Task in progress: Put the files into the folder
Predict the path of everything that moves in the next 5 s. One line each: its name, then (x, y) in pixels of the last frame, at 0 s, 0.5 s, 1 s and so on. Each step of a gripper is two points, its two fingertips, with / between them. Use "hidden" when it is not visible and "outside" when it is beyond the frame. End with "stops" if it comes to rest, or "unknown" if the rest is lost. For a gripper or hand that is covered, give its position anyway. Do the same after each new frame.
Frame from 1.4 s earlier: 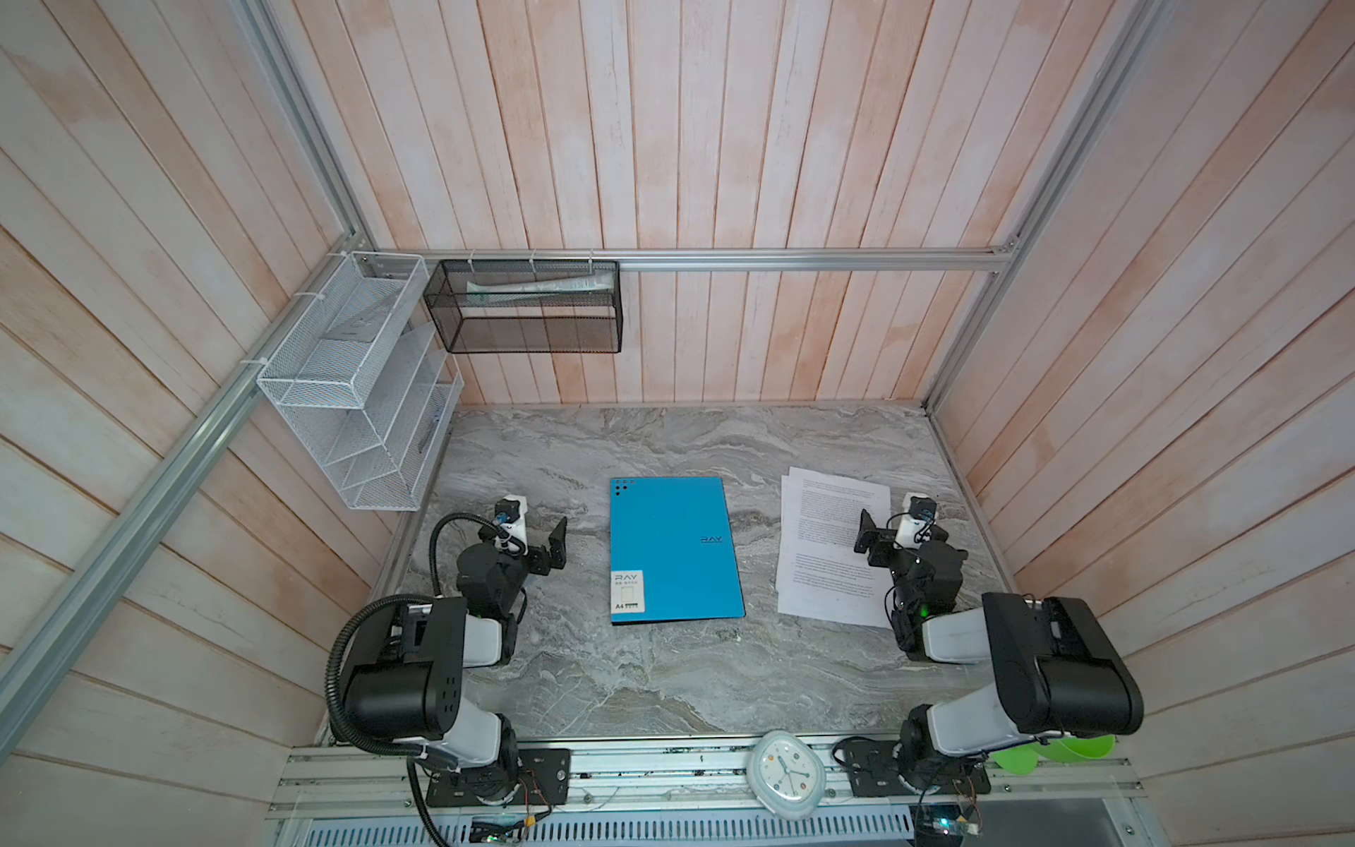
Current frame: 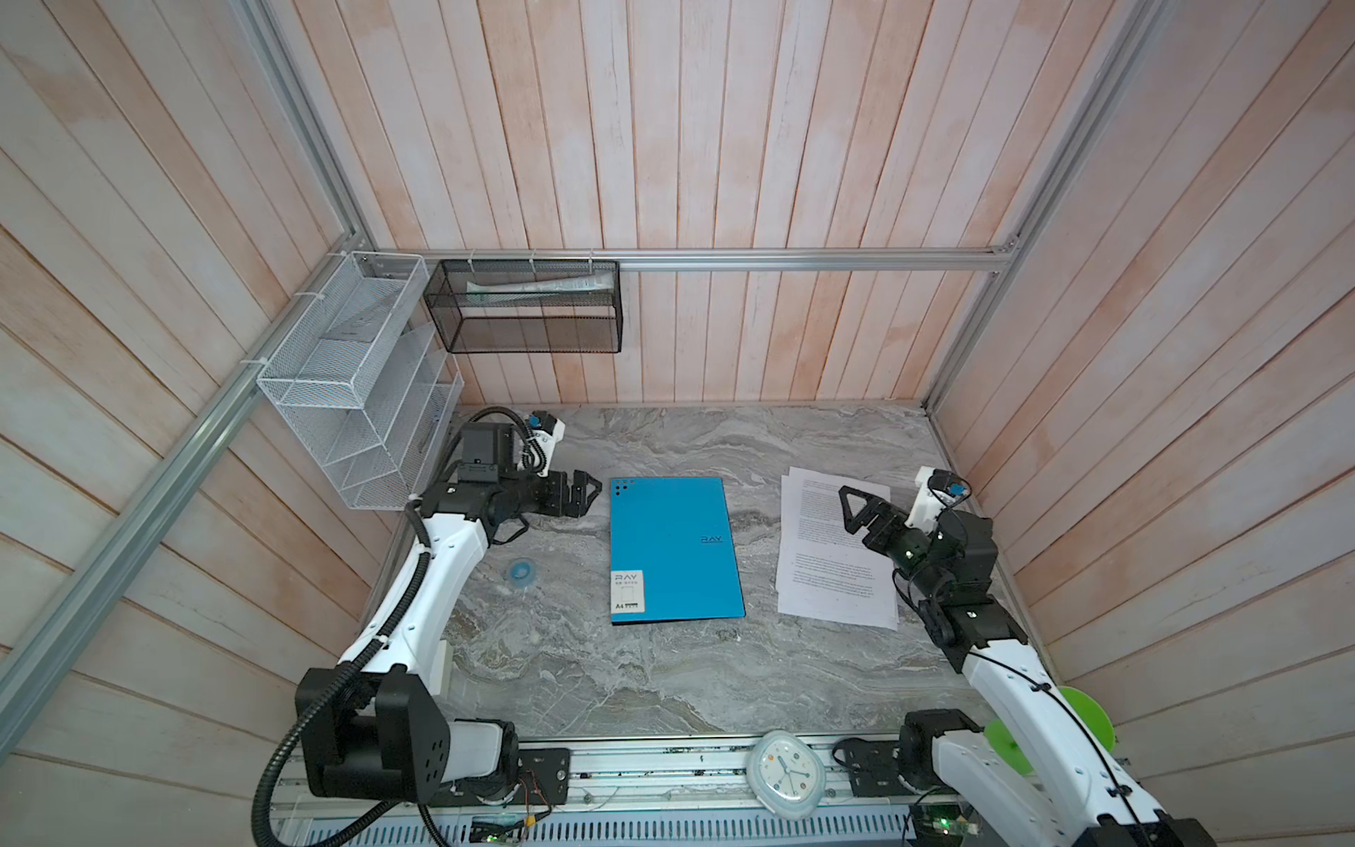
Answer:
robot's left gripper: (555, 483)/(600, 489) (584, 533)/(631, 548) (600, 561)/(644, 563) (607, 586)/(648, 581) (610, 575)/(649, 573) (599, 604)/(639, 596) (628, 608)/(661, 597) (618, 591)/(652, 584) (613, 592)/(648, 584) (618, 580)/(652, 573) (621, 576)/(654, 568)
robot's right gripper: (843, 491)/(876, 507) (756, 590)/(783, 604) (689, 630)/(720, 649) (658, 620)/(686, 644) (654, 615)/(677, 643) (653, 614)/(670, 644) (659, 608)/(672, 638) (673, 593)/(683, 625) (672, 592)/(681, 623) (674, 589)/(681, 619) (690, 580)/(691, 608)

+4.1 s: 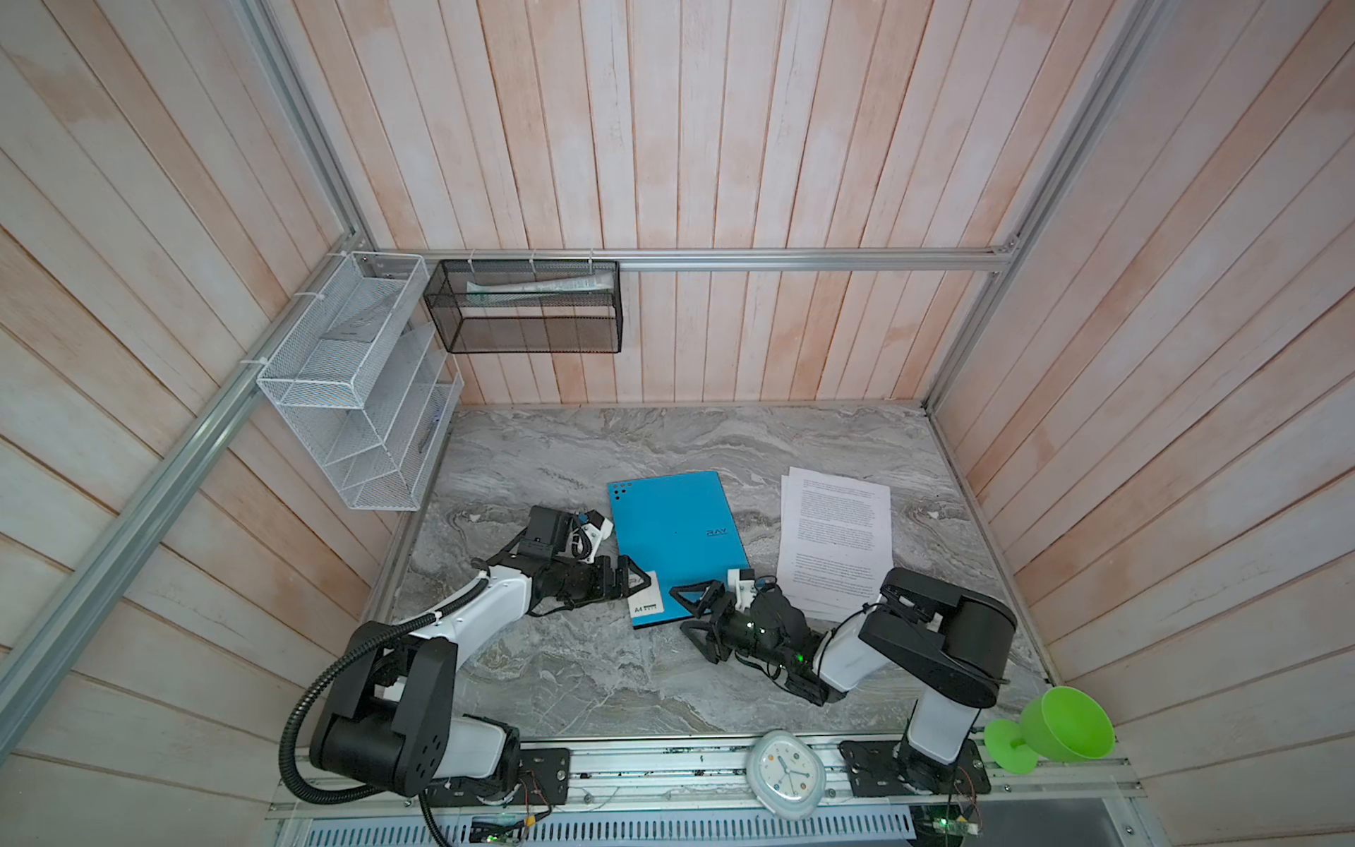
blue folder with black interior: (677, 544) (677, 543) (677, 542) (676, 534) (669, 520) (667, 520) (663, 520) (661, 520) (660, 523) (656, 527) (642, 524)
robot's left gripper: (614, 591)/(649, 582) (618, 576)/(652, 570) (622, 575)/(655, 567) (626, 571)/(657, 563) (621, 546)/(653, 543) (619, 490)/(652, 494) (617, 469)/(652, 466) (604, 459)/(644, 452) (581, 471)/(623, 459) (557, 470)/(591, 460) (538, 469)/(574, 460)
robot's right gripper: (672, 592)/(681, 624) (677, 587)/(682, 616) (689, 578)/(690, 606) (681, 577)/(683, 587) (662, 562)/(669, 566) (647, 573)/(669, 573) (634, 564)/(661, 557) (605, 557)/(631, 546) (581, 570)/(606, 555) (576, 577)/(601, 561) (633, 553)/(660, 542)

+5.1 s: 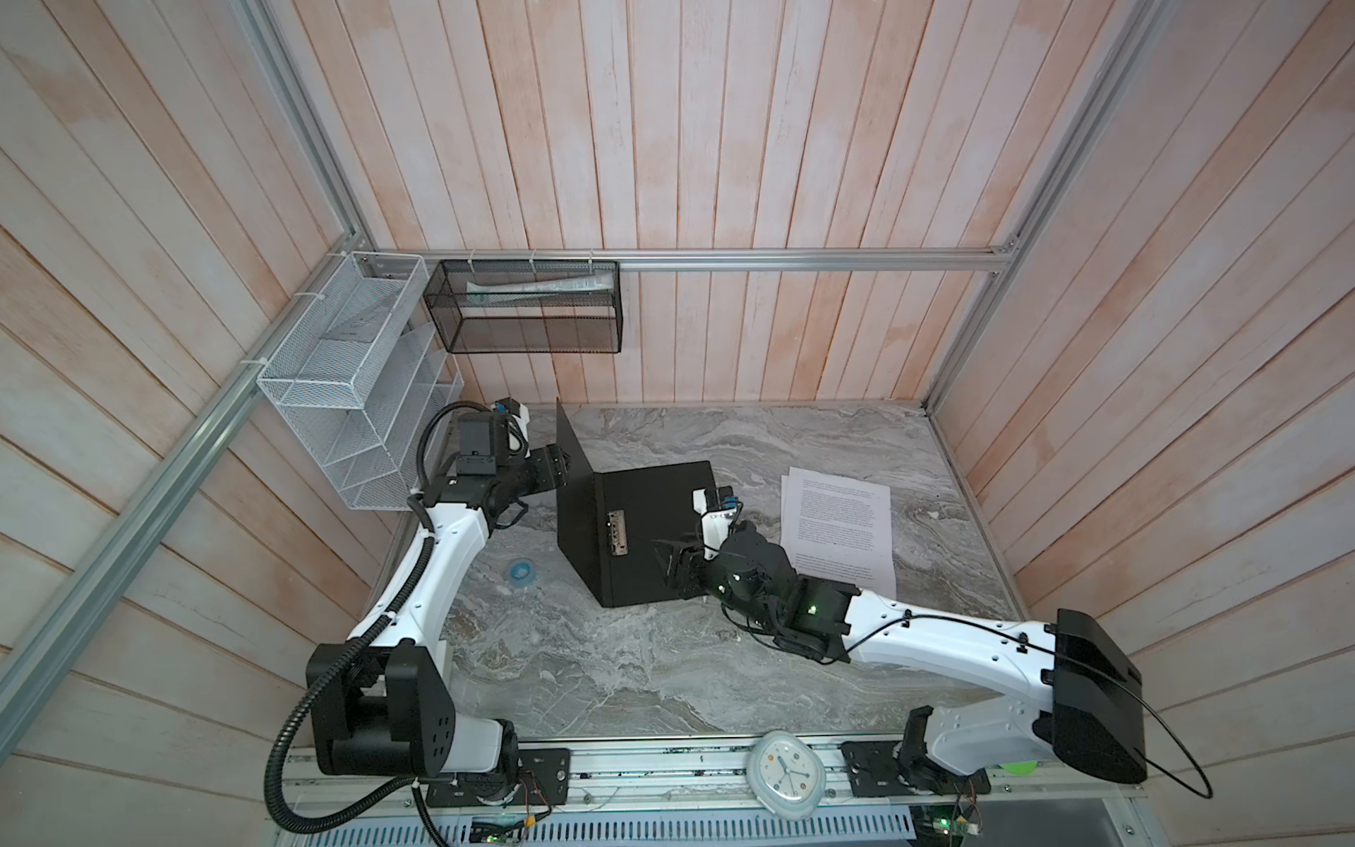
robot's left gripper: (532, 469)/(569, 460) (543, 467)/(574, 460) (534, 480)/(566, 474) (538, 479)/(568, 472) (509, 478)/(554, 470) (511, 451)/(556, 445) (601, 491)/(629, 484) (614, 523)/(639, 510) (600, 511)/(625, 500) stops
robot's right gripper: (652, 543)/(679, 537) (699, 543)/(726, 545) (698, 558)/(725, 559) (700, 563)/(727, 565) (699, 568)/(725, 570) (693, 563)/(719, 564) (698, 518)/(721, 521) (676, 522)/(690, 523) (646, 532)/(649, 532) stops

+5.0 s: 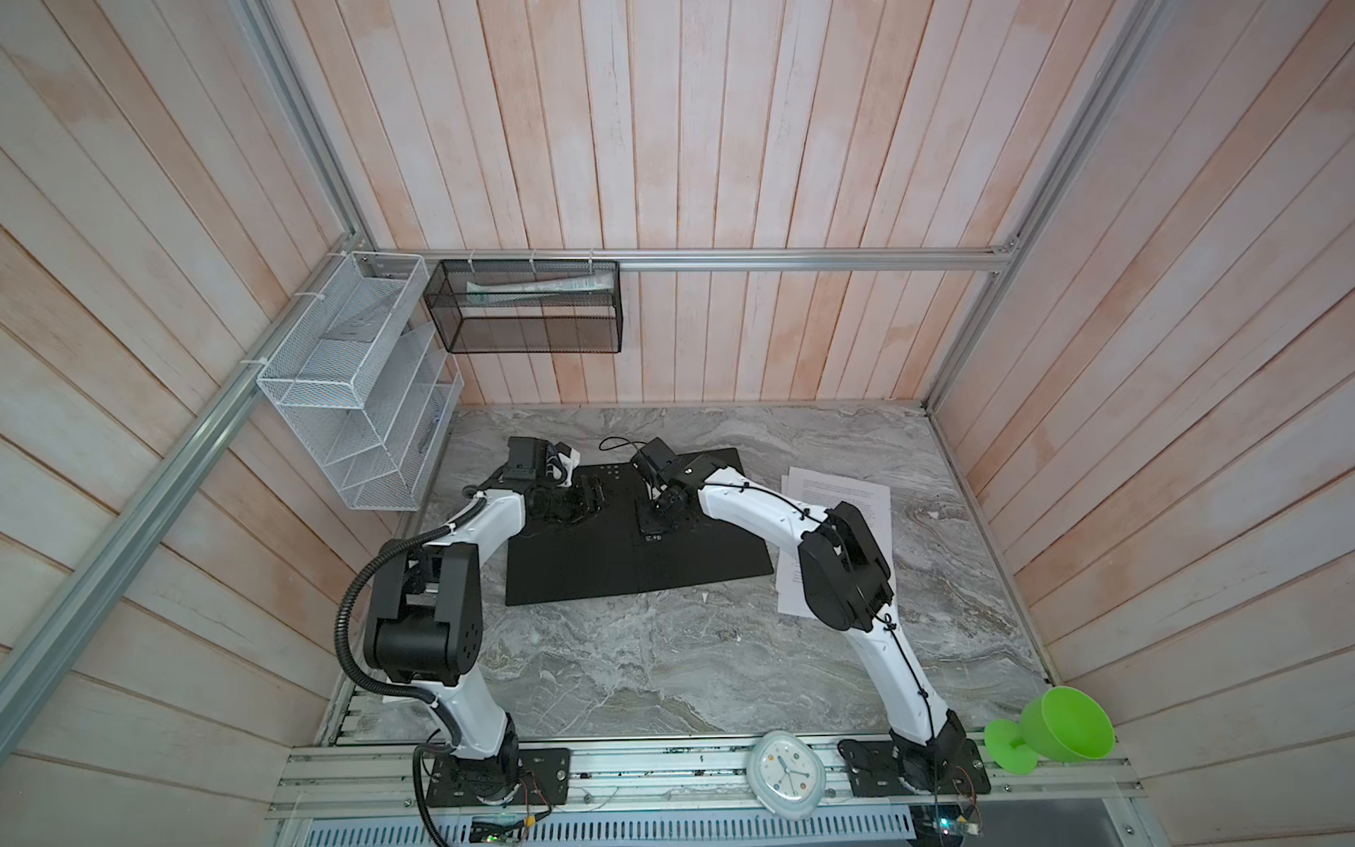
blue folder with black interior: (635, 527) (635, 527) (635, 527) (635, 527) (635, 527) (635, 527) (637, 539) (639, 550) stops
robot's left gripper: (597, 514)/(619, 500) (596, 519)/(618, 504) (589, 521)/(609, 505) (587, 518)/(608, 502) (609, 484)/(630, 473) (648, 488)/(670, 482) (645, 502)/(667, 499) (647, 519)/(668, 518) (613, 509)/(634, 508) (625, 558)/(630, 557) (625, 562)/(627, 561)
robot's right gripper: (648, 528)/(649, 528) (645, 533)/(645, 533) (647, 533)/(647, 533) (714, 478)/(719, 478) (705, 493)/(711, 494) (744, 482)/(751, 483) (748, 502)/(754, 504) (734, 509)/(740, 511) (672, 552)/(677, 552) (656, 565)/(657, 565) (651, 563)/(651, 563)

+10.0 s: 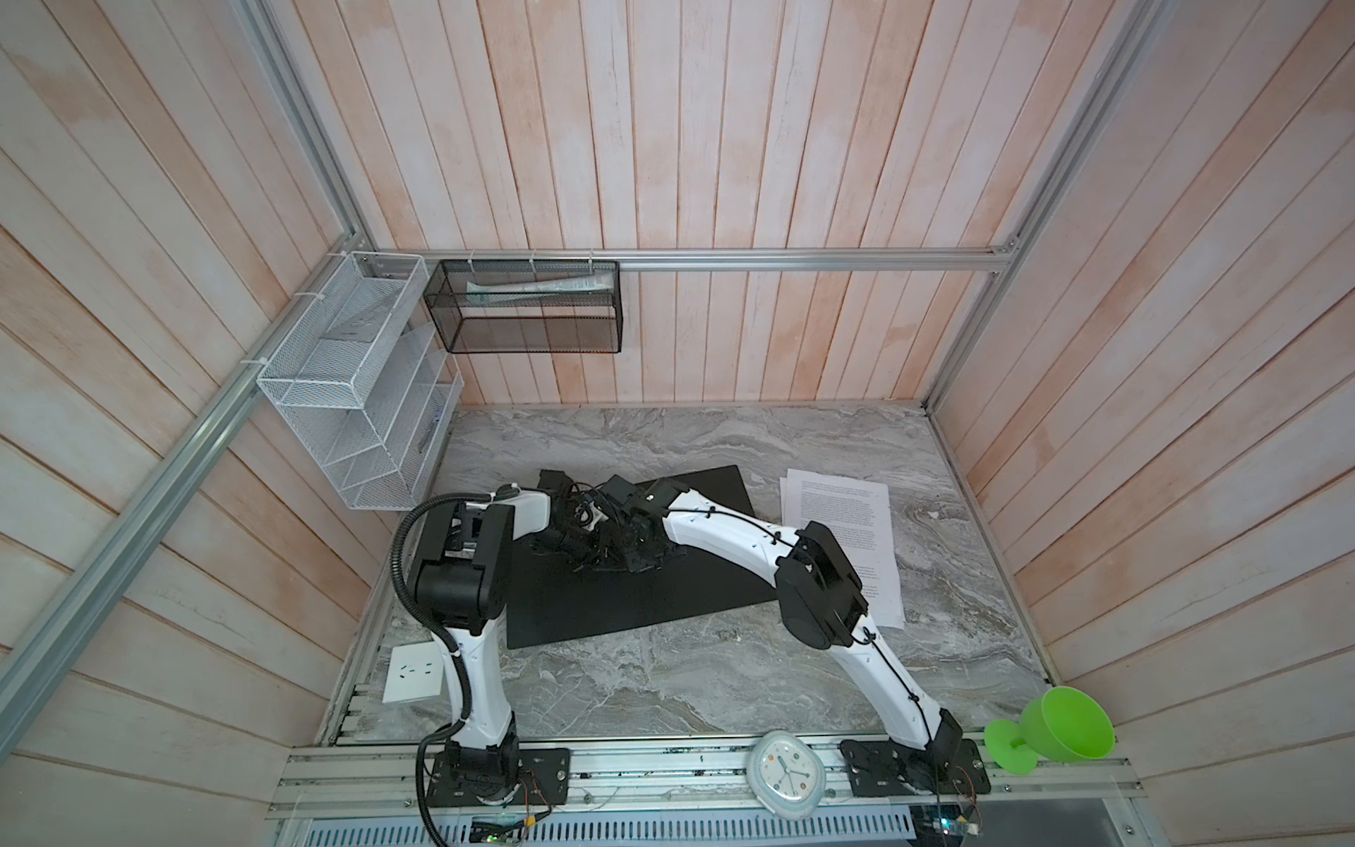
robot's right gripper: (651, 561)/(651, 561) (651, 562)/(651, 562) (653, 564)/(653, 564) (653, 562)/(653, 562) (653, 562)/(653, 562) (656, 560)/(656, 560) (655, 558)/(655, 558) (656, 543)/(656, 543) (658, 535)/(658, 535) (673, 486)/(676, 486) (725, 491)/(728, 491)

